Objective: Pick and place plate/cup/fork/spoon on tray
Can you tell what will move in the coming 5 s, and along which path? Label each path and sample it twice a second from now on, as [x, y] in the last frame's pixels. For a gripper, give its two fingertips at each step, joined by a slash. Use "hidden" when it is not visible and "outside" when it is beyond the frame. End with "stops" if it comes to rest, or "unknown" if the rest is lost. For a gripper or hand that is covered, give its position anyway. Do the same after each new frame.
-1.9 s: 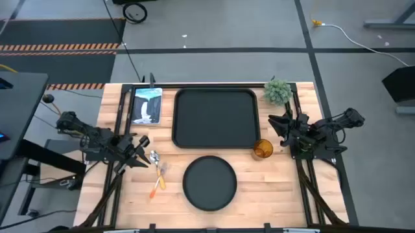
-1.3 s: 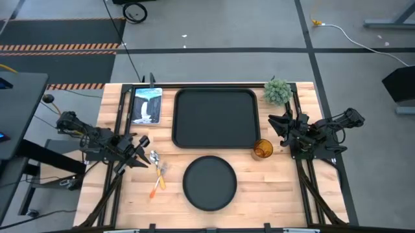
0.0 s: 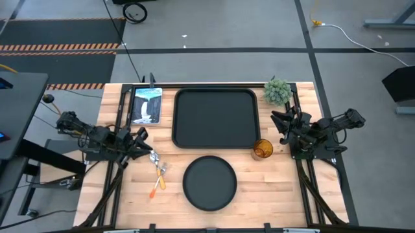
amber glass goblet: [262, 150] [262, 150] [262, 150] [262, 150] [262, 150] [262, 150] [262, 150] [262, 151] [260, 148] [255, 131] [248, 106]
robot's left gripper: [152, 149]/[150, 151] [148, 137]/[146, 139] [151, 137]/[150, 139] [150, 137]/[149, 140] [144, 130]/[144, 134] stops
robot's right gripper: [271, 115]/[272, 112] [267, 118]/[268, 114] [259, 133]/[259, 129] [260, 140]/[262, 131] [259, 145]/[260, 138] [261, 145]/[262, 138] [261, 144]/[262, 139] [262, 142]/[262, 141] [262, 144]/[262, 144] [254, 123]/[254, 123] [249, 97]/[249, 97]

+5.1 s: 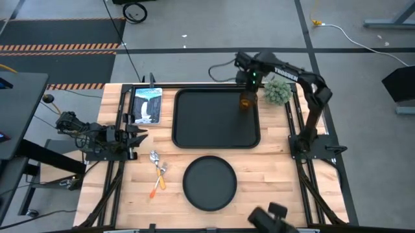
amber glass goblet: [247, 100] [247, 95] [248, 93] stops
round black plate: [209, 183] [209, 183] [209, 183] [209, 183] [209, 183] [209, 183] [209, 183] [209, 183] [209, 183] [209, 183] [217, 192]
robot's right gripper: [250, 92]/[250, 92] [250, 88]/[250, 88] [252, 84]/[252, 84] [251, 83]/[252, 81] [249, 81]/[251, 77] [220, 106]/[221, 102] [219, 146]/[220, 142] [224, 164]/[227, 161] [231, 170]/[235, 167] [230, 174]/[233, 171] [232, 172]/[232, 172]

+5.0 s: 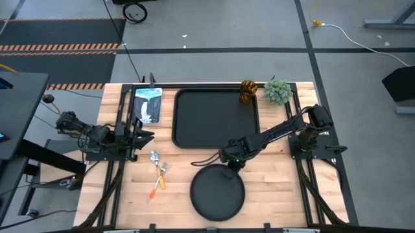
round black plate: [217, 192] [216, 172] [215, 145] [217, 125] [220, 120] [223, 119] [223, 118] [222, 118] [224, 121] [228, 122] [232, 123]
robot's left gripper: [154, 134]/[153, 137] [155, 135]/[154, 138] [155, 135]/[155, 138] [155, 135]/[155, 138] [155, 135]/[155, 138] [155, 135]/[155, 138] [155, 135]/[155, 138] [156, 136]/[156, 139] [156, 136]/[156, 139] [156, 136]/[156, 139] [161, 144]/[160, 147]
robot's right gripper: [232, 172]/[232, 172] [229, 162]/[229, 162] [226, 126]/[226, 126] [226, 103]/[226, 103] [222, 96]/[222, 96] [223, 97]/[223, 96] [223, 98]/[223, 95] [216, 114]/[217, 111] [226, 125]/[227, 122] [236, 126]/[236, 123] [212, 104]/[213, 101]

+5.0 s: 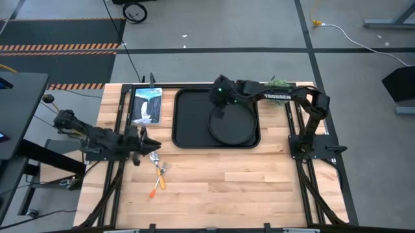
robot's left gripper: [161, 144]/[160, 147] [167, 154]/[167, 157] [160, 173]/[162, 174] [154, 178]/[156, 179] [152, 180]/[158, 183] [156, 182]/[160, 185] [155, 184]/[158, 186] [156, 185]/[159, 187] [156, 186]/[160, 188] [158, 187]/[159, 187] [156, 184]/[157, 184]
robot's right gripper: [212, 104]/[213, 101] [200, 108]/[201, 104] [205, 119]/[205, 115] [212, 127]/[212, 123] [216, 135]/[216, 131] stops

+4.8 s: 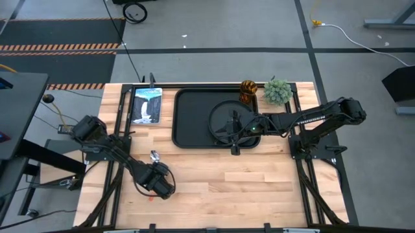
fork with orange handle: [156, 184] [161, 172] [167, 159] [178, 145] [188, 131] [194, 122] stops
robot's left gripper: [158, 186]/[158, 186] [157, 180]/[158, 180] [169, 161]/[169, 161] [186, 134]/[186, 134] [194, 123]/[195, 123] [192, 123]/[193, 123] [192, 123]/[193, 124] [192, 128]/[196, 128] [192, 164]/[195, 166] [177, 183]/[181, 183] [161, 173]/[165, 173]

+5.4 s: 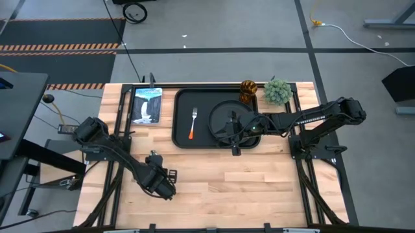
spoon with yellow handle: [158, 169] [158, 169] [158, 169] [160, 169] [162, 168] [163, 167] [172, 150] [181, 133] [184, 123] stops
robot's left gripper: [157, 173]/[161, 174] [158, 177]/[163, 178] [158, 179]/[162, 179] [159, 179]/[161, 180] [159, 177]/[162, 178] [162, 176]/[165, 176] [170, 161]/[173, 162] [180, 142]/[182, 143] [184, 129]/[186, 129] stops

